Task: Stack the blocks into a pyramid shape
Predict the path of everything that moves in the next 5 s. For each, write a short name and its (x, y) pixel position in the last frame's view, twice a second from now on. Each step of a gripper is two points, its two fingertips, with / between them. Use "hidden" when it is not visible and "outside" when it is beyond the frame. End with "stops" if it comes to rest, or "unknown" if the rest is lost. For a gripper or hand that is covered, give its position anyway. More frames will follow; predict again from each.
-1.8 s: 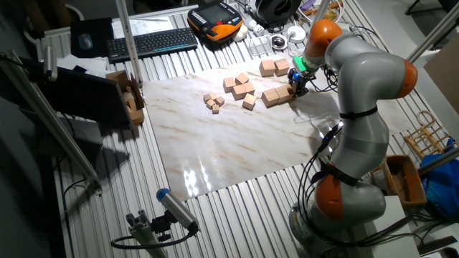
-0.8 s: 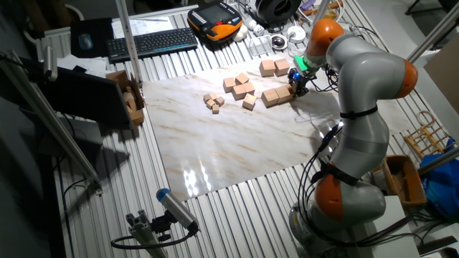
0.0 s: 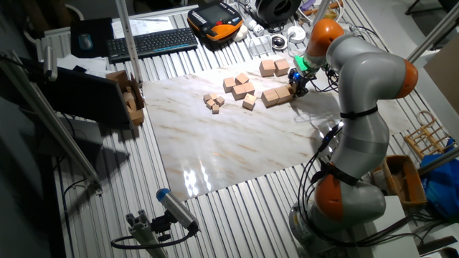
gripper: (288, 88)/(292, 97) (288, 89)/(292, 97) (288, 88)/(292, 97) (288, 89)/(292, 98) (288, 89)/(292, 98) (287, 89)/(292, 99) (287, 85)/(294, 99) (288, 82)/(295, 96) (287, 78)/(295, 92) (286, 82)/(291, 91) (286, 83)/(288, 87)

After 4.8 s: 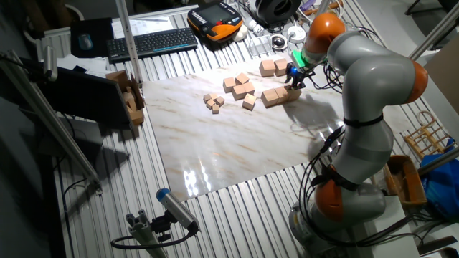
gripper: (286, 83)/(289, 89) (285, 85)/(285, 85) (284, 85)/(284, 85) (283, 82)/(286, 87) (282, 79)/(288, 90) (281, 78)/(288, 93) (280, 81)/(286, 96) (279, 82)/(285, 97) (278, 84)/(284, 99) stops

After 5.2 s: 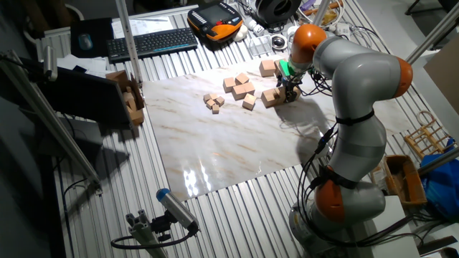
gripper: (277, 88)/(284, 102) (278, 88)/(284, 102) (278, 90)/(283, 102) (278, 91)/(283, 102) (278, 91)/(283, 102) (278, 93)/(283, 102) (279, 93)/(284, 102) (280, 94)/(284, 103) (281, 96)/(285, 105) stops

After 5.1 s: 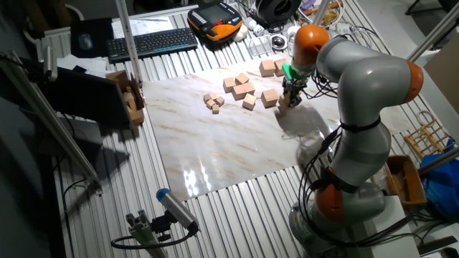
large wooden cube: (285, 102) (289, 96) (293, 87) (301, 79) (307, 76) (308, 76) (306, 78) stops
gripper: (284, 97)/(288, 106) (287, 92)/(292, 101) (292, 82)/(298, 91) (299, 74)/(305, 83) (305, 72)/(312, 80) (305, 73)/(312, 81) (302, 74)/(309, 82) (300, 73)/(309, 83) (299, 70)/(311, 83) (296, 67)/(307, 80) (289, 70)/(297, 81)

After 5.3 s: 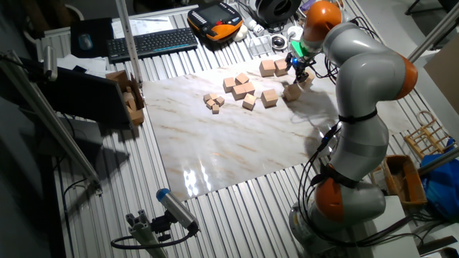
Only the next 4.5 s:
gripper: (287, 72)/(293, 83) (287, 71)/(294, 82) (289, 69)/(296, 80) (288, 69)/(296, 79) (290, 73)/(293, 77) (291, 74)/(291, 74) (290, 72)/(290, 72) stops

